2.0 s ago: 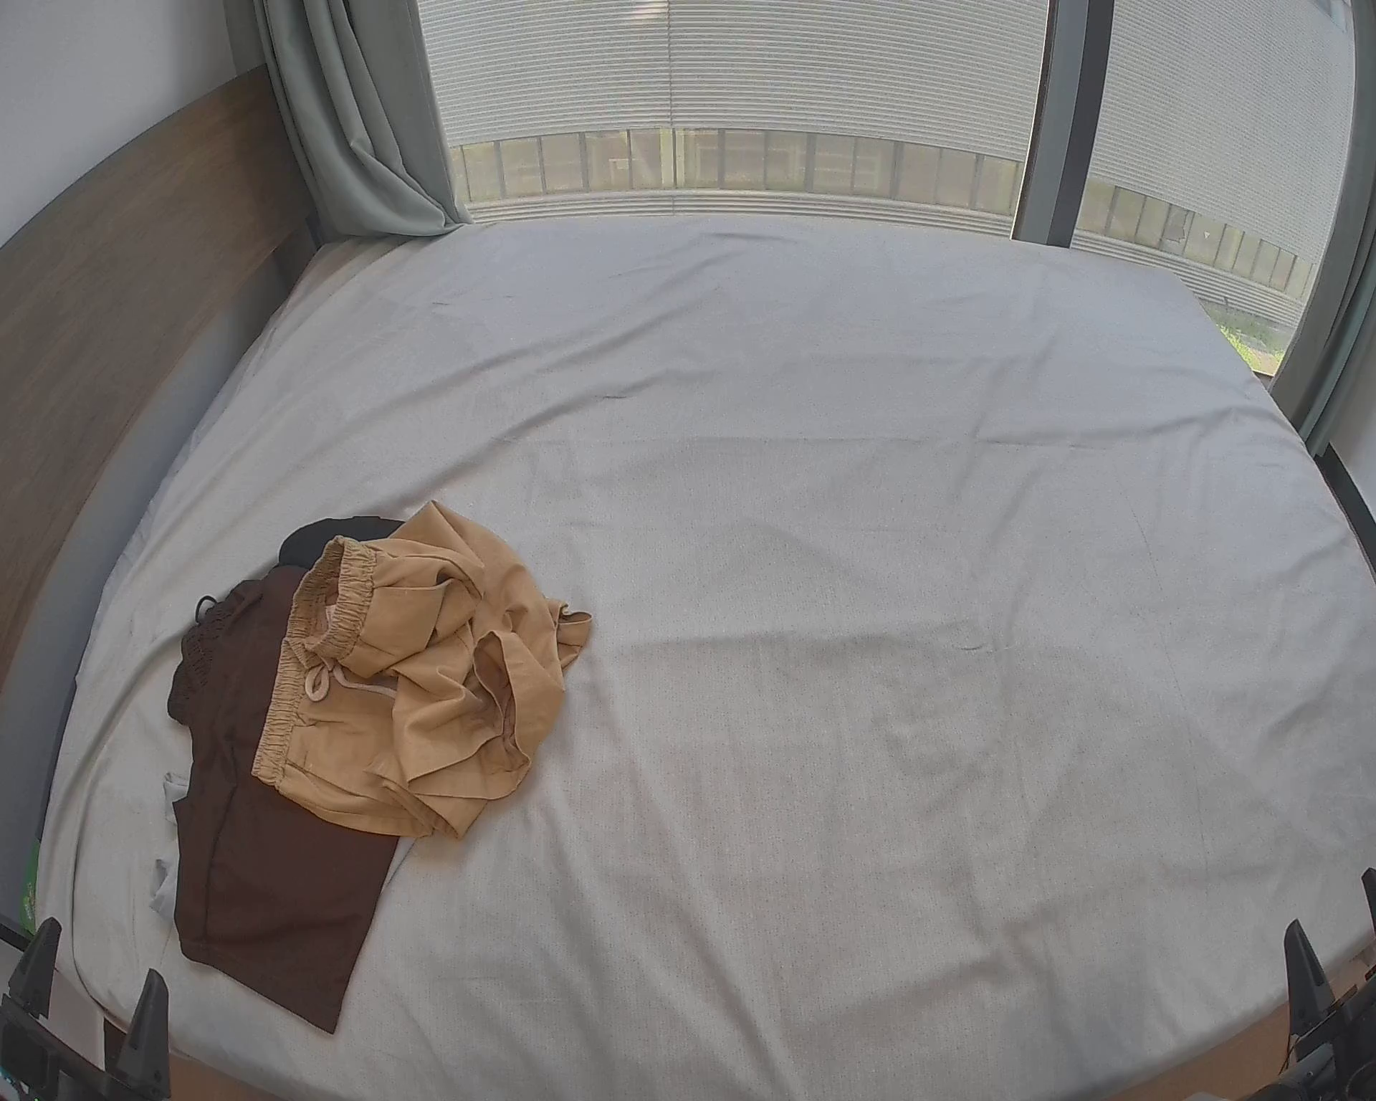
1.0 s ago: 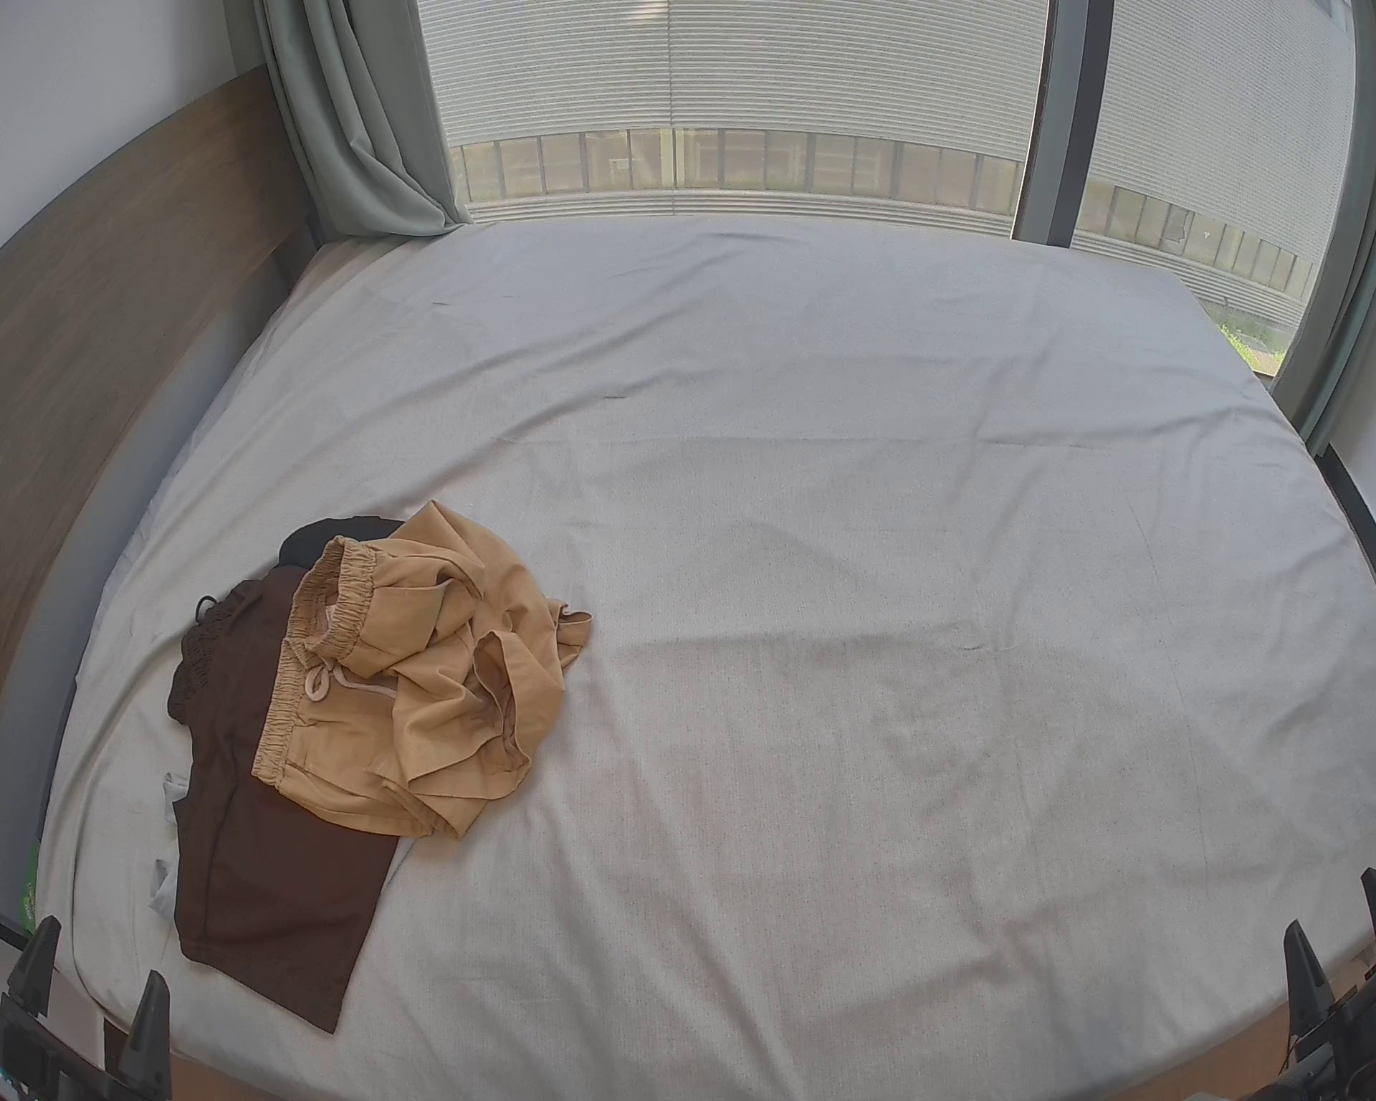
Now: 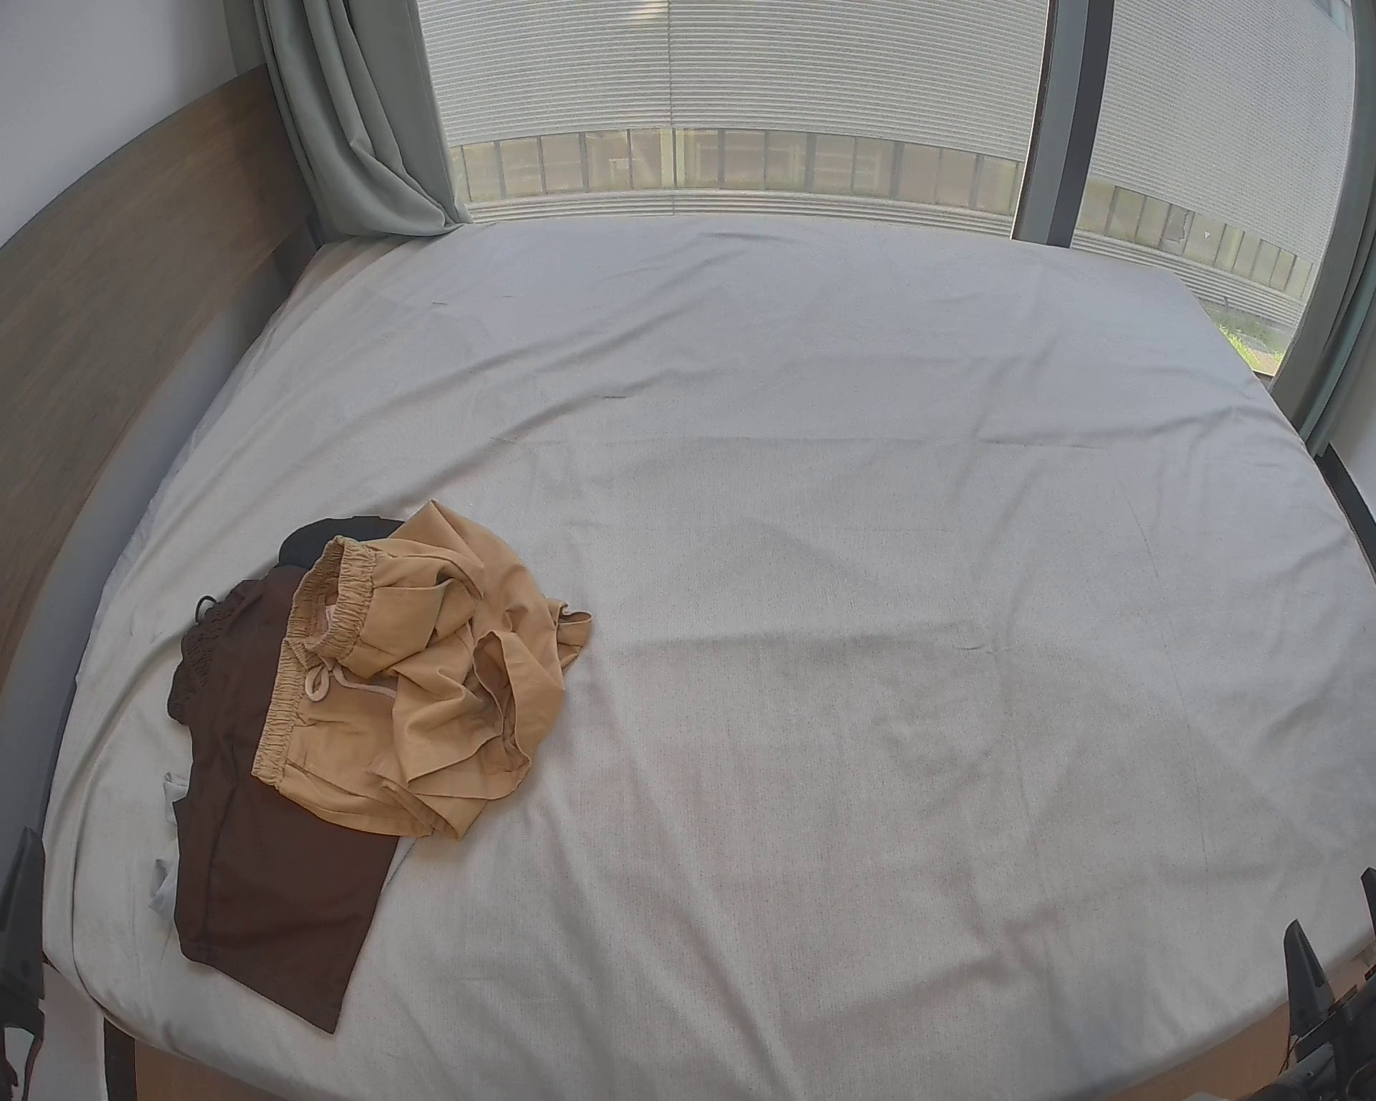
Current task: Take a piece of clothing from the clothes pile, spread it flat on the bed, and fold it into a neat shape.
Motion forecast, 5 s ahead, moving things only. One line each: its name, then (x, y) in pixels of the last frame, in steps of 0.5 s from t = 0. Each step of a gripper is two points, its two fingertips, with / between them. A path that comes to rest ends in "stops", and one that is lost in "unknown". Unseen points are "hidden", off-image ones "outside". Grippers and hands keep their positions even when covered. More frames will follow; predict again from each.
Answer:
robot's left gripper: outside/(34, 832) outside/(38, 767) (15, 682)/(65, 706) (76, 629)/(139, 634) (134, 598)/(197, 597) (168, 593)/(229, 581) (205, 588)/(265, 569) (241, 580)/(301, 556) (294, 584)/(355, 561) (344, 589)/(405, 572) (381, 582)/(442, 569)

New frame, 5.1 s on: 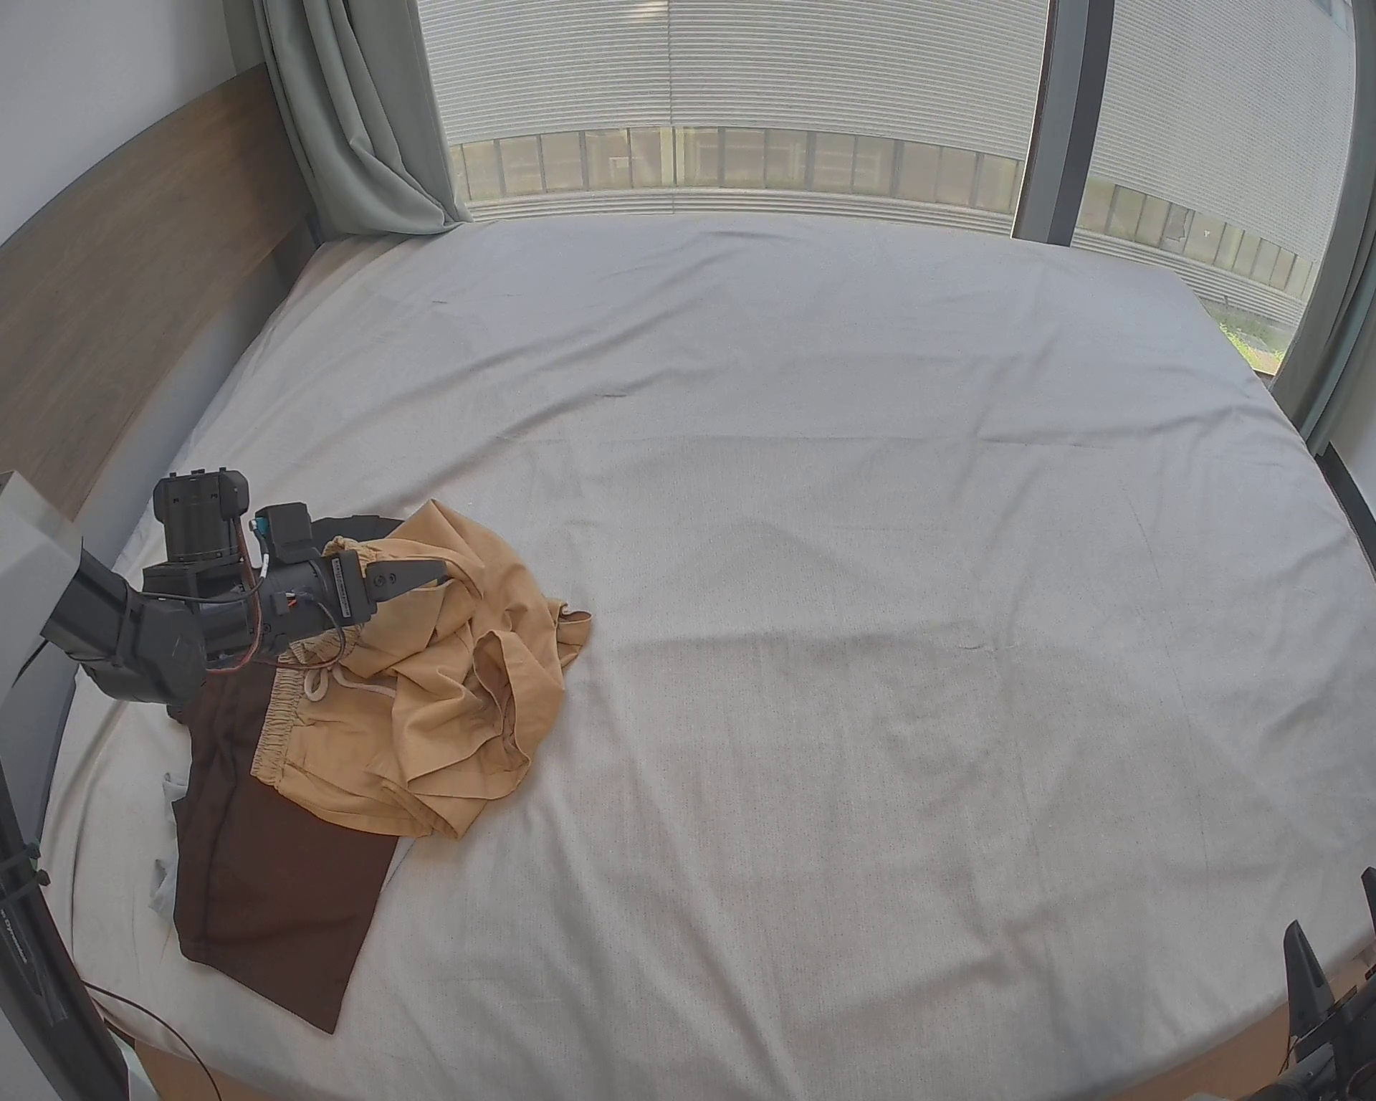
tan drawstring shorts: (417, 675) (417, 675) (418, 674) (419, 667) (416, 660) (412, 660) (412, 672) (430, 676) (486, 675) (561, 679) (640, 685)
robot's left gripper: (383, 585)/(445, 572) (406, 584)/(411, 583) (397, 579)/(400, 578) (367, 561)/(370, 560) (342, 536)/(345, 534) (326, 546)/(329, 544) (321, 505)/(323, 501) (333, 421)/(334, 415) (406, 408)/(408, 401) (561, 468)/(564, 461) (743, 454)/(747, 446)

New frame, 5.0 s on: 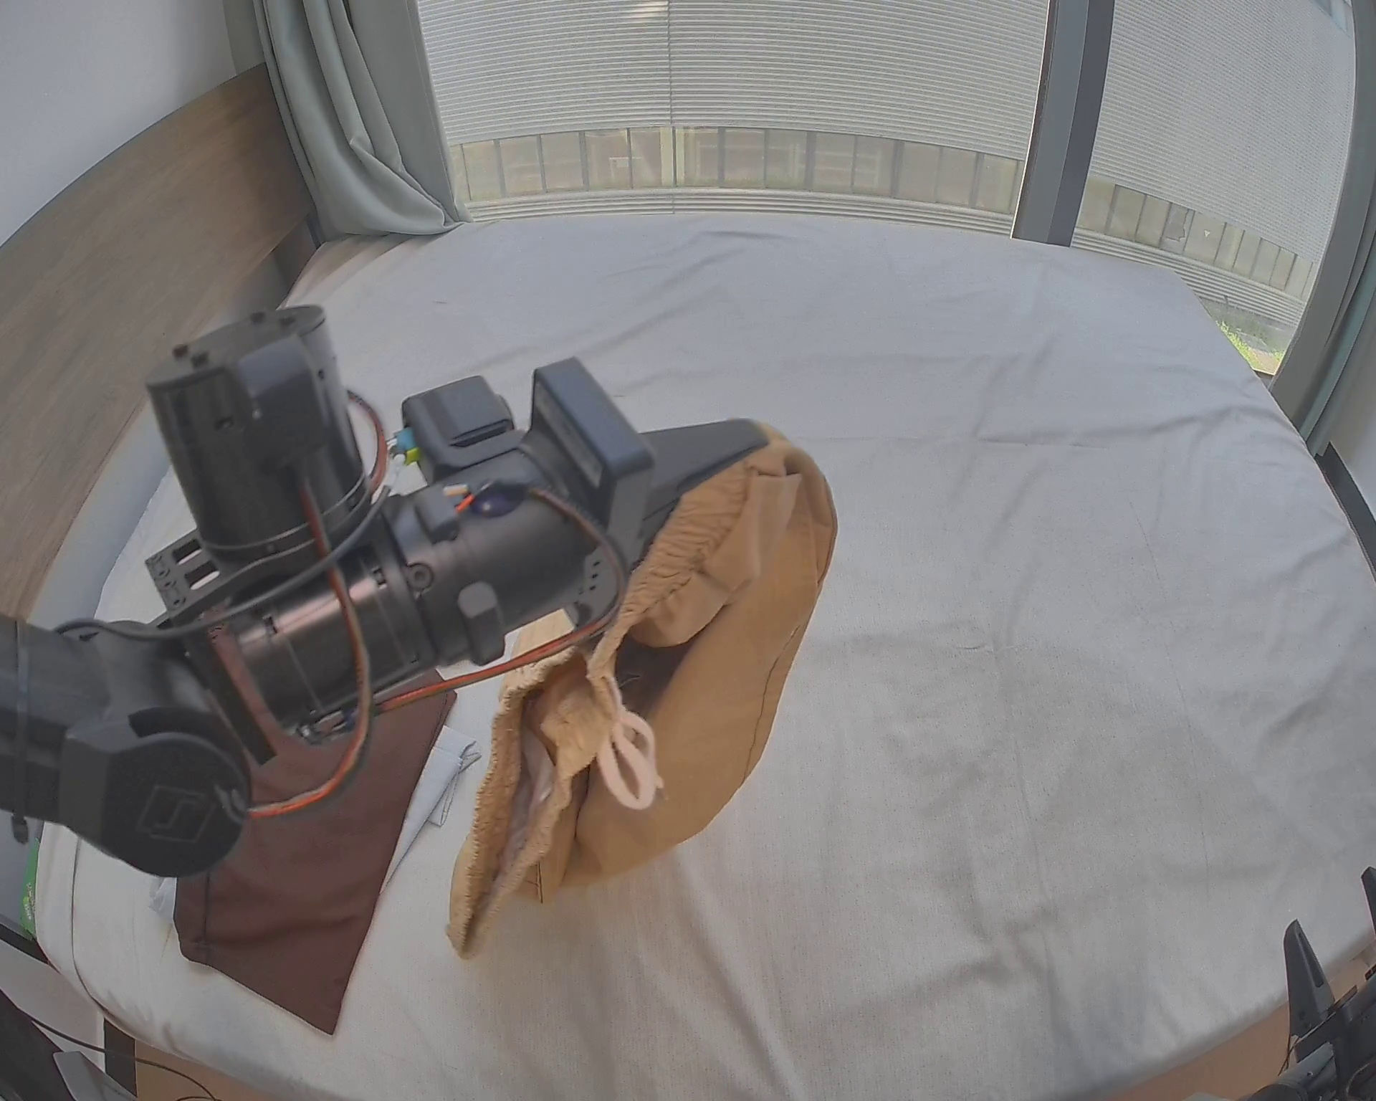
tan drawstring shorts: (645, 686) (916, 631) (859, 665) (793, 712) (775, 722) (762, 726) (754, 732) stops
robot's left gripper: (758, 444)/(761, 436) (1011, 263)/(1012, 250) (857, 320)/(858, 308) (731, 559)/(733, 553) (627, 601)/(628, 596) (551, 632)/(553, 628) (520, 638)/(524, 636) (503, 639)/(506, 636) stops

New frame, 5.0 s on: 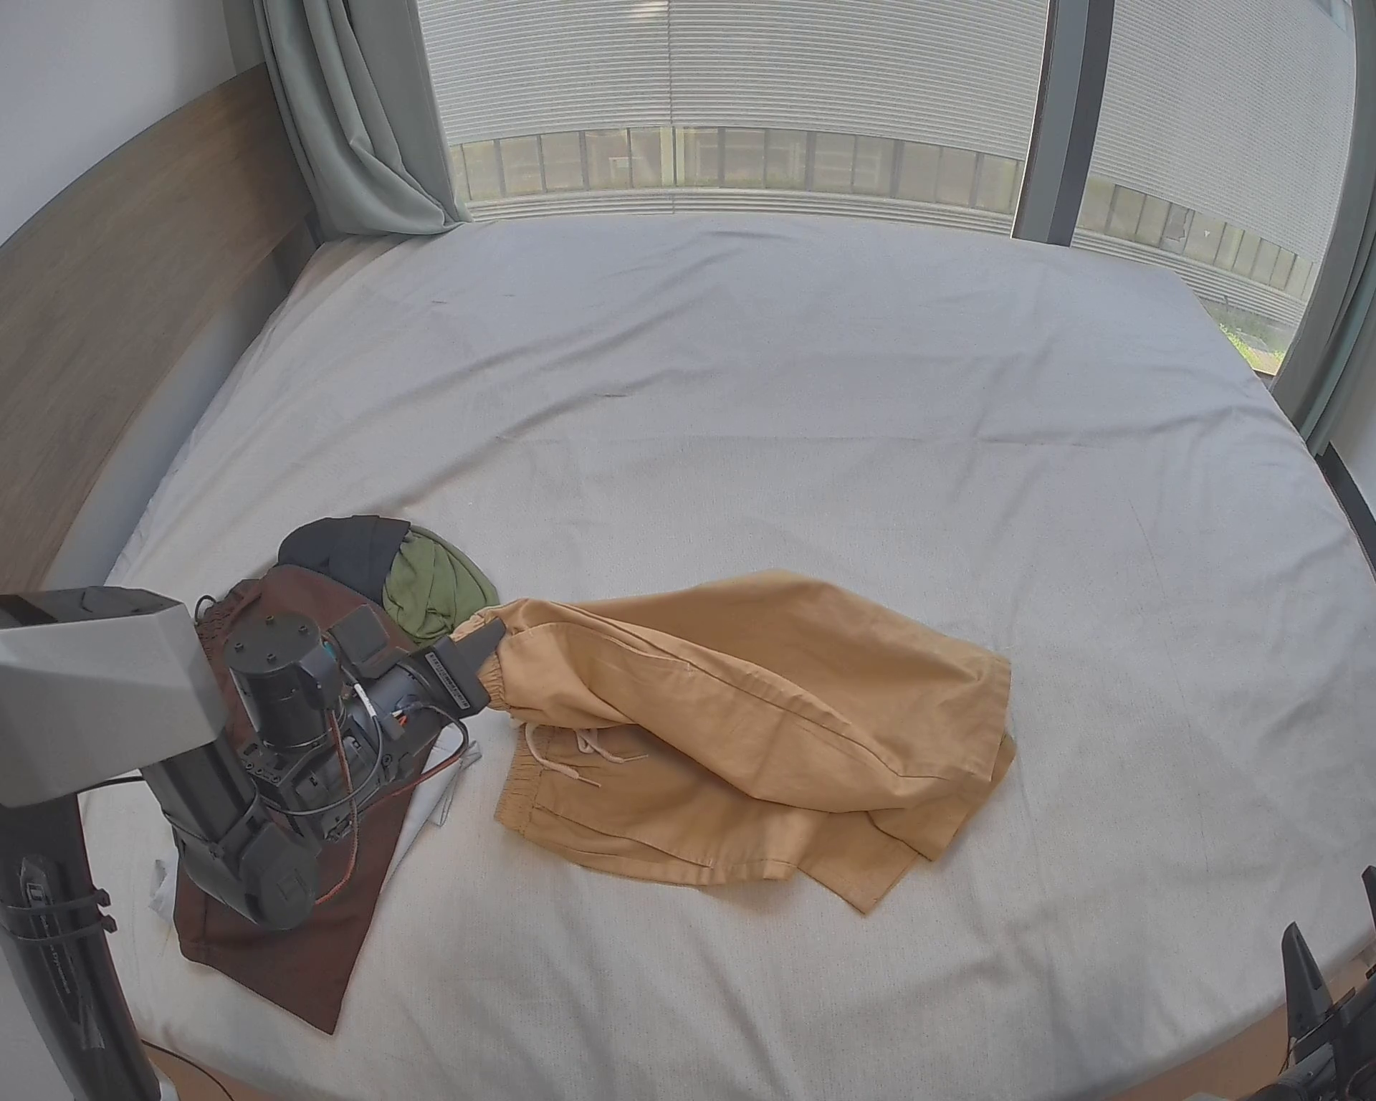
robot's left gripper: (498, 632)/(502, 630) (502, 642)/(506, 641) (501, 642)/(505, 640) (494, 632)/(498, 631) (486, 635)/(490, 633) (484, 645)/(488, 644) (476, 654)/(479, 653) (469, 645)/(473, 644) (454, 641)/(458, 640) (458, 641)/(462, 640) (456, 629)/(460, 629)
robot's right gripper: (1293, 925)/(1367, 870) (1287, 931)/(1362, 874) outside (1363, 703)/outside (1253, 633)/(1278, 611) (1148, 640)/(1182, 616) (1070, 683)/(1115, 671) (1046, 711)/(1094, 700) (1034, 726)/(1084, 716) (1008, 719)/(1061, 708) (976, 763)/(1030, 755)

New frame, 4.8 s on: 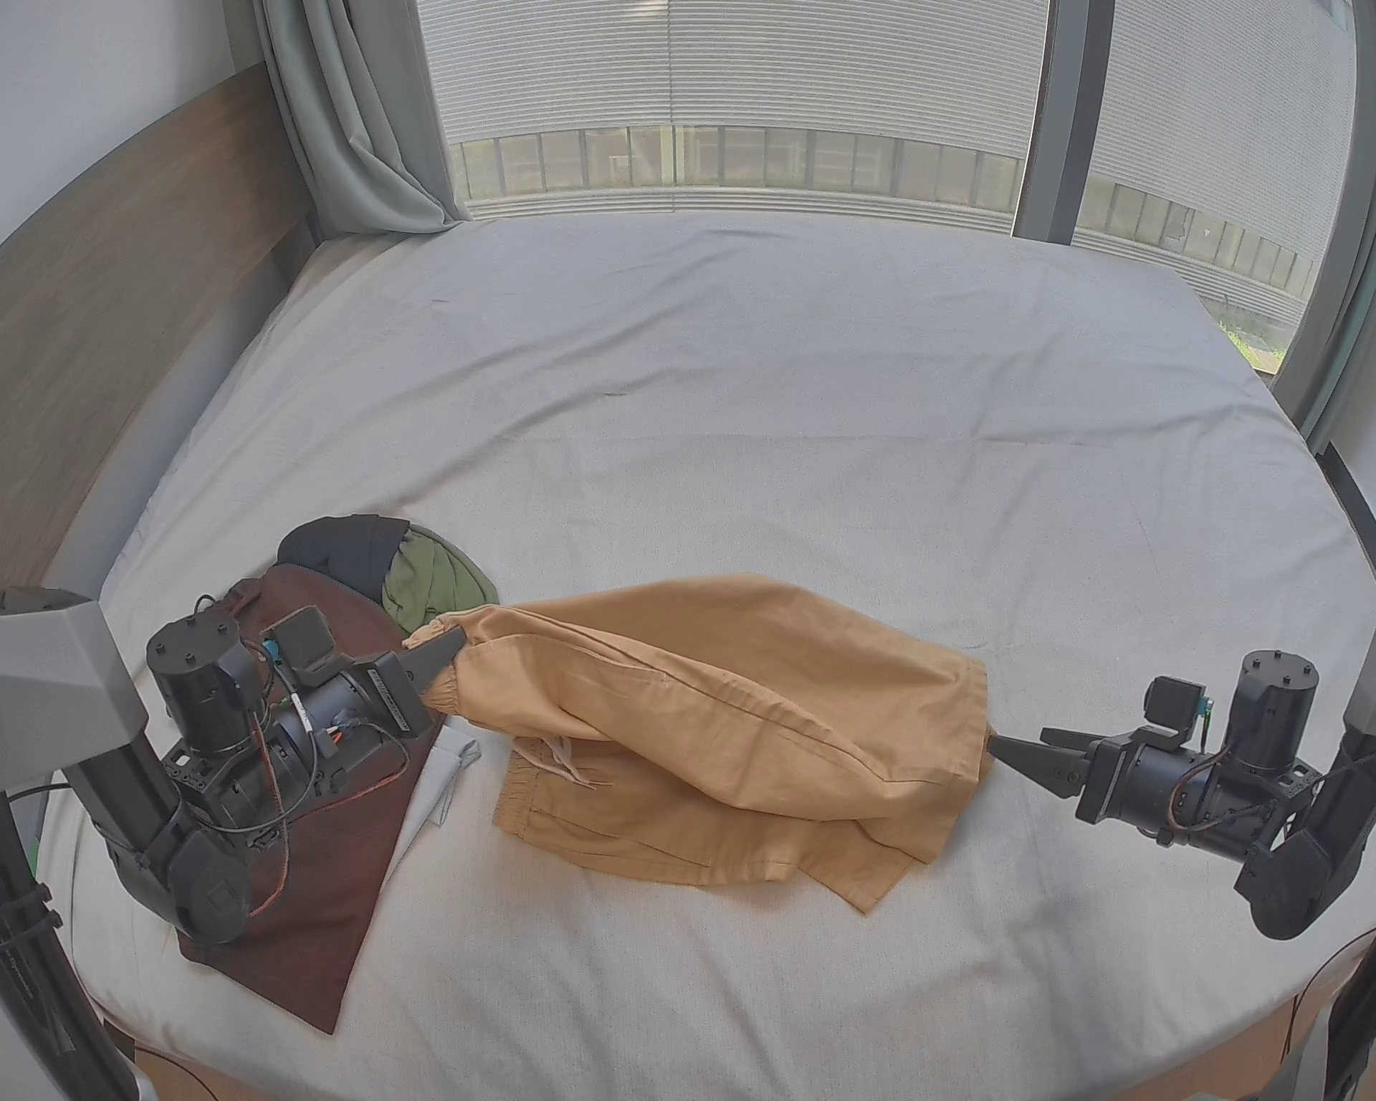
tan drawstring shorts: (725, 733) (721, 729) (720, 727) (720, 726) (720, 724) (718, 722) (716, 720) (712, 713) (704, 695) (705, 677) (712, 667)
robot's left gripper: (458, 638)/(462, 637) (449, 618)/(453, 617) (450, 619)/(454, 618) (452, 617)/(455, 616) (451, 612)/(455, 611) (455, 612)/(458, 611) (454, 599)/(458, 597) (455, 577)/(458, 575) (410, 562)/(412, 560) (403, 539)/(405, 537) (397, 525)/(399, 523)
robot's right gripper: (991, 740)/(1043, 732) (946, 804)/(1001, 796) (919, 798)/(974, 797) (887, 796)/(941, 794) (885, 777)/(938, 770) (865, 750)/(917, 747) (867, 750)/(902, 748) (896, 736)/(898, 736) (925, 656)/(927, 656) (998, 534)/(1000, 534) (1018, 513)/(1020, 514)

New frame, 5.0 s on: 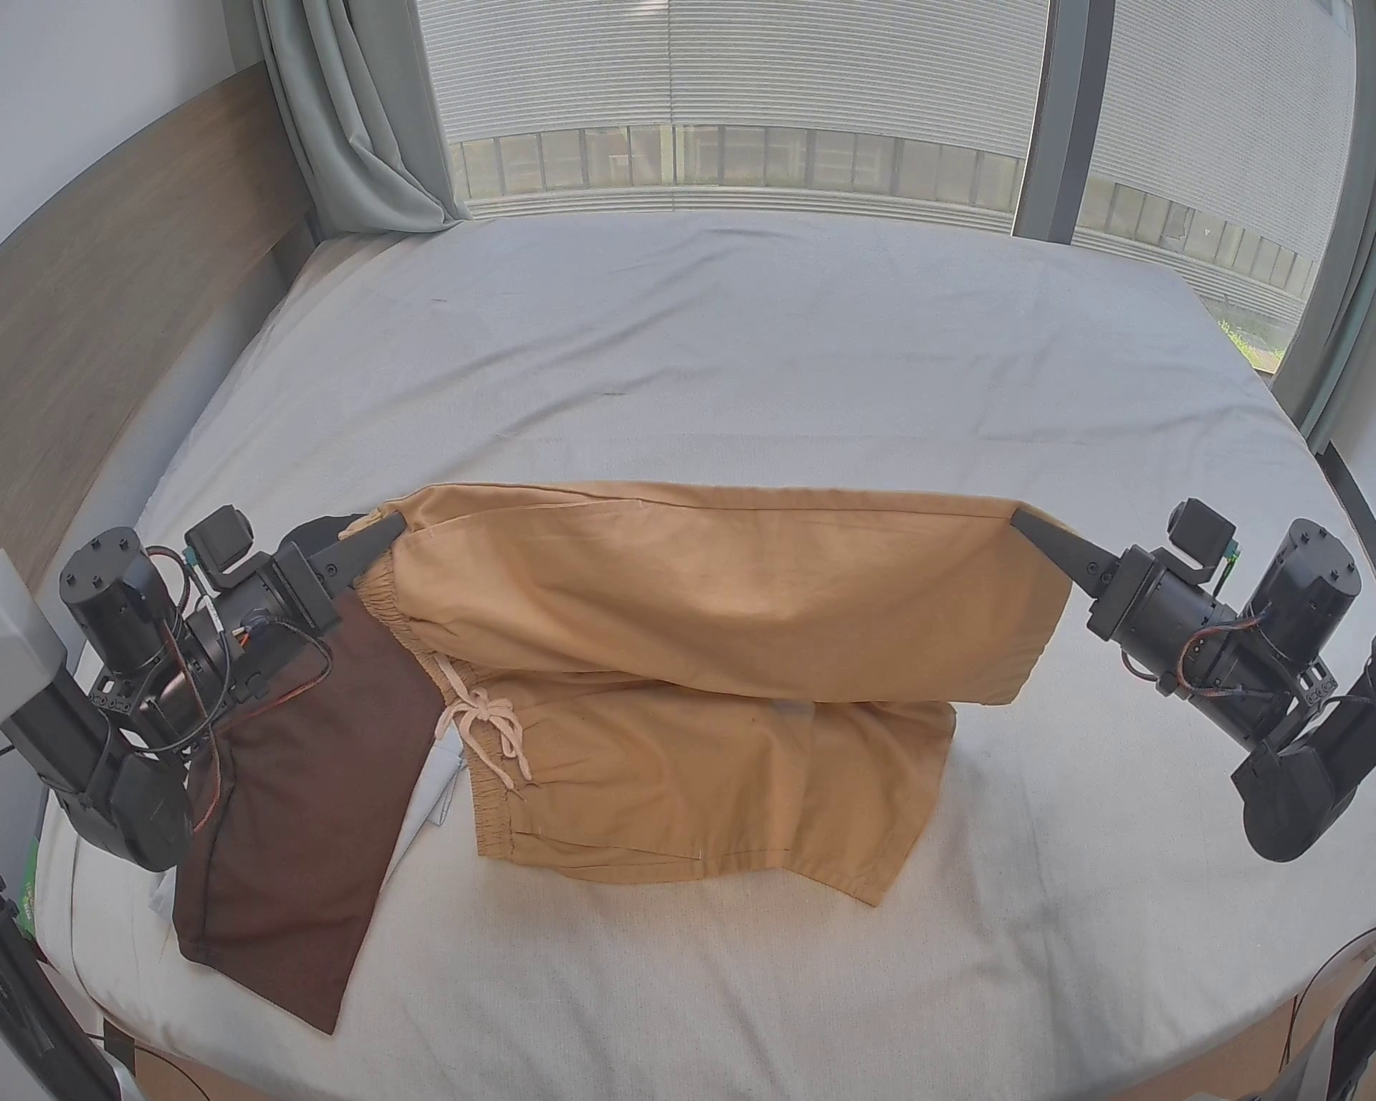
tan drawstring shorts: (712, 667) (713, 658) (712, 654) (705, 635) (700, 634) (699, 640) (700, 644) (700, 658) (699, 673) (699, 683) (699, 686)
robot's left gripper: (397, 525)/(399, 523) (386, 512)/(388, 511) (385, 511)/(387, 509) (389, 481)/(391, 479) (410, 470)/(412, 468) (429, 474)/(432, 473) (440, 472)/(442, 470) (446, 474)/(448, 472) (445, 492)/(474, 459) (447, 520)/(483, 477) (411, 552)/(450, 509)
robot's right gripper: (1018, 513)/(1020, 514) (1039, 498)/(1041, 498) (1038, 492)/(1039, 493) (1025, 443)/(1027, 444) (1001, 430)/(1002, 431) (970, 434)/(971, 436) (944, 438)/(946, 440) (924, 434)/(926, 435) (917, 420)/(944, 435) (918, 469)/(959, 491) (927, 528)/(971, 547)

